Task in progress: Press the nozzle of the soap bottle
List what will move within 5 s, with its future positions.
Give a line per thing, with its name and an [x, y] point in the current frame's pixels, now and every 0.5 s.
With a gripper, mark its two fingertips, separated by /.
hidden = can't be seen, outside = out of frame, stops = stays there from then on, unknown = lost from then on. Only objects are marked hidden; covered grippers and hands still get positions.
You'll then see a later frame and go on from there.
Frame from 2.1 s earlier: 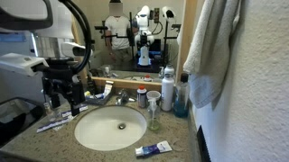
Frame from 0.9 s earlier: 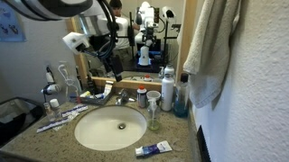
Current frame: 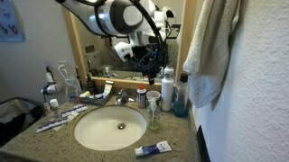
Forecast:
gripper: [152, 84]/[145, 76] [155, 91]/[152, 87] [156, 94]/[156, 93] [156, 97]/[156, 97] [156, 97]/[156, 97] [156, 97]/[156, 97] [154, 97]/[154, 97] stops

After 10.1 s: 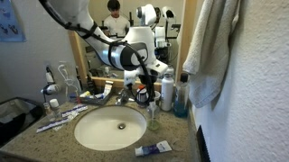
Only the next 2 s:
gripper: [152, 101]/[152, 101] [151, 101]/[151, 100] [150, 100]/[150, 100] [150, 99]/[150, 99] [149, 90]/[149, 90]

